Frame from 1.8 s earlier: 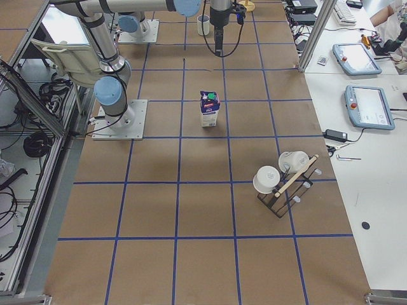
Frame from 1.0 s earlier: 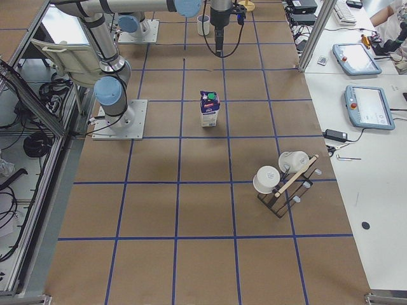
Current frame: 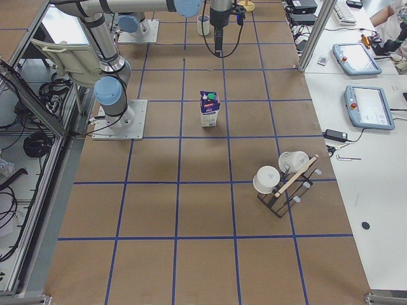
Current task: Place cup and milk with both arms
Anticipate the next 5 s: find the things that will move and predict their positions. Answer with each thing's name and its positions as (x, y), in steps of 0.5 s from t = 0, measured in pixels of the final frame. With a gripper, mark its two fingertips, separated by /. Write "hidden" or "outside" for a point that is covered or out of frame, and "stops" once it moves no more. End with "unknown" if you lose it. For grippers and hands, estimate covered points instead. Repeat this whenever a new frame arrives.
blue and white milk carton: (209, 109) (209, 109) (209, 109) (209, 109) (209, 109) (209, 109) (209, 109) (209, 109) (209, 109) (211, 107) (218, 102)
left gripper: outside outside outside outside outside (202, 17)/(202, 14) (203, 25)/(203, 21) (204, 25)/(205, 21) (206, 23)/(207, 20) (207, 22)/(208, 20) outside
right gripper: (218, 56)/(218, 51) (218, 56)/(218, 52) (219, 63)/(219, 58) (218, 73)/(218, 67) (216, 83)/(216, 78) (215, 94)/(215, 89) (213, 102)/(213, 96) (213, 103)/(213, 98) (212, 103)/(212, 98) (214, 100)/(214, 97) (220, 94)/(220, 91)

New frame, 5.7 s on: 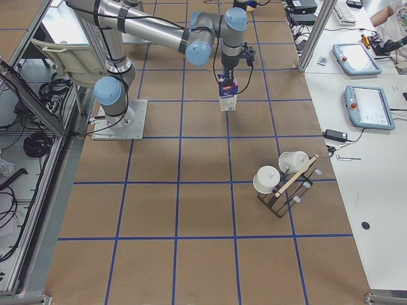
blue and white milk carton: (228, 93) (227, 94) (227, 95) (227, 95) (227, 94) (230, 83) (232, 72) (230, 70) stops
right gripper: (228, 86)/(228, 82) (228, 86)/(228, 83) (228, 87)/(228, 83) (228, 88)/(228, 84) (229, 87)/(229, 83) (231, 75)/(231, 72) (234, 63)/(234, 60) (232, 61)/(232, 57) stops

